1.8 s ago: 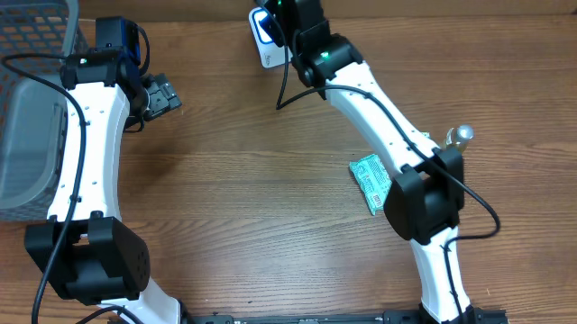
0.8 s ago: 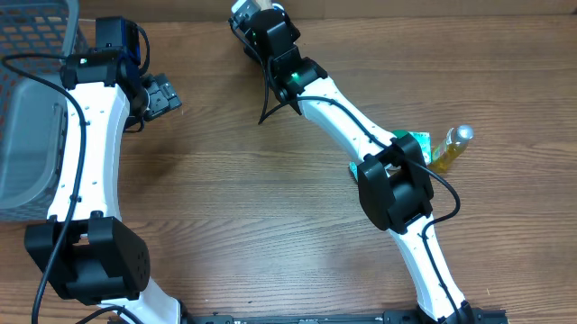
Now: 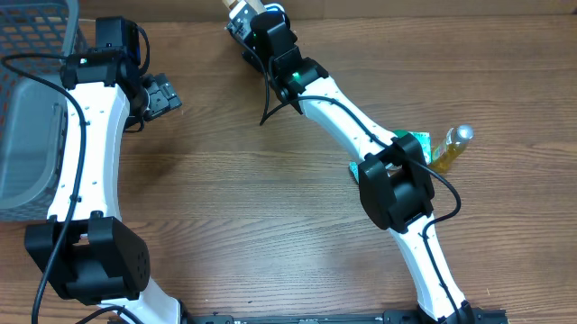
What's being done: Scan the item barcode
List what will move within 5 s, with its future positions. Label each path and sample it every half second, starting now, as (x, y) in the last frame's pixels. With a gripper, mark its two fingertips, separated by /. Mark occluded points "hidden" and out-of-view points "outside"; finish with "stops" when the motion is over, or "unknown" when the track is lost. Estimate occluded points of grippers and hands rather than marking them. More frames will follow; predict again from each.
beige and brown snack pouch: (247, 4) hidden hidden (329, 170) (327, 167) (325, 163) stops
robot's right gripper: (269, 31)/(269, 31) (298, 31)/(298, 31) (332, 129)/(332, 129) (343, 172)/(343, 172) (335, 158)/(367, 146) (330, 124)/(370, 115) (333, 108)/(373, 101) (329, 87)/(372, 85) (337, 83)/(383, 81) (356, 73)/(406, 74) (355, 73)/(406, 74)

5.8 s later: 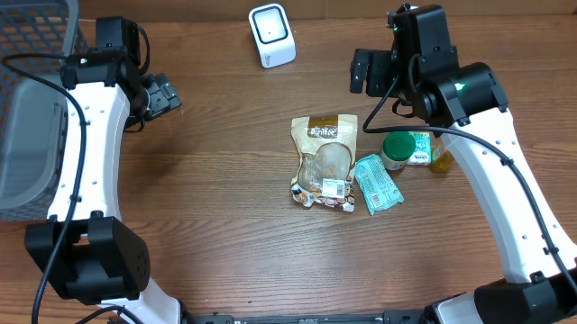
robot's right gripper: (355, 73)/(406, 74) (355, 73)/(406, 74) (355, 73)/(406, 74) (388, 68)/(449, 70) (420, 153)/(483, 152) (429, 218)/(485, 226) (435, 226)/(492, 234) (435, 226)/(492, 234) (437, 219)/(495, 226) (441, 174)/(522, 161) (404, 180)/(466, 165)

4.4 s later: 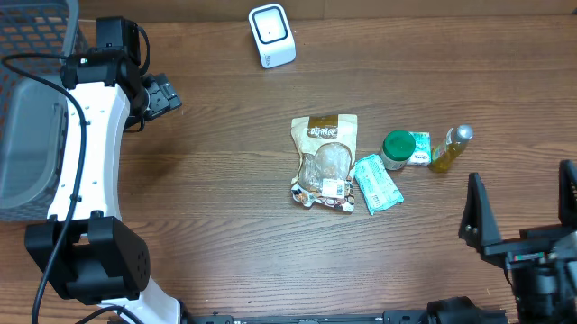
robot's left gripper: (125, 127)/(168, 105) (125, 127)/(168, 105) (125, 127)/(167, 105) (125, 127)/(168, 105) (125, 127)/(168, 105) (125, 127)/(168, 105) (125, 127)/(168, 105) (125, 127)/(168, 105) (122, 123)/(165, 99) (67, 132)/(124, 99) (95, 169)/(148, 139)
robot's right gripper: (450, 175)/(532, 163) (410, 179)/(475, 165) (390, 184)/(442, 168) (385, 192)/(432, 176) stops

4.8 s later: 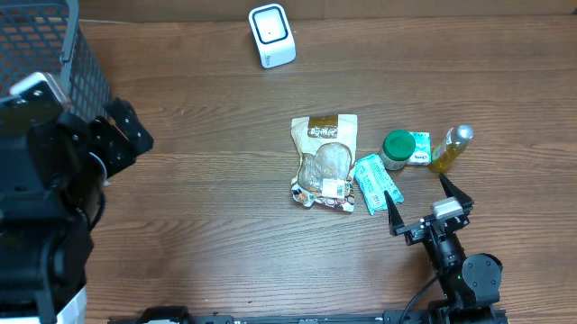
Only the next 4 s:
robot's left gripper: (74, 140)/(130, 107) (108, 211)/(157, 183) (68, 173)/(124, 161) (81, 188)/(139, 191) (135, 184)/(179, 176) (147, 194)/(189, 185) stops

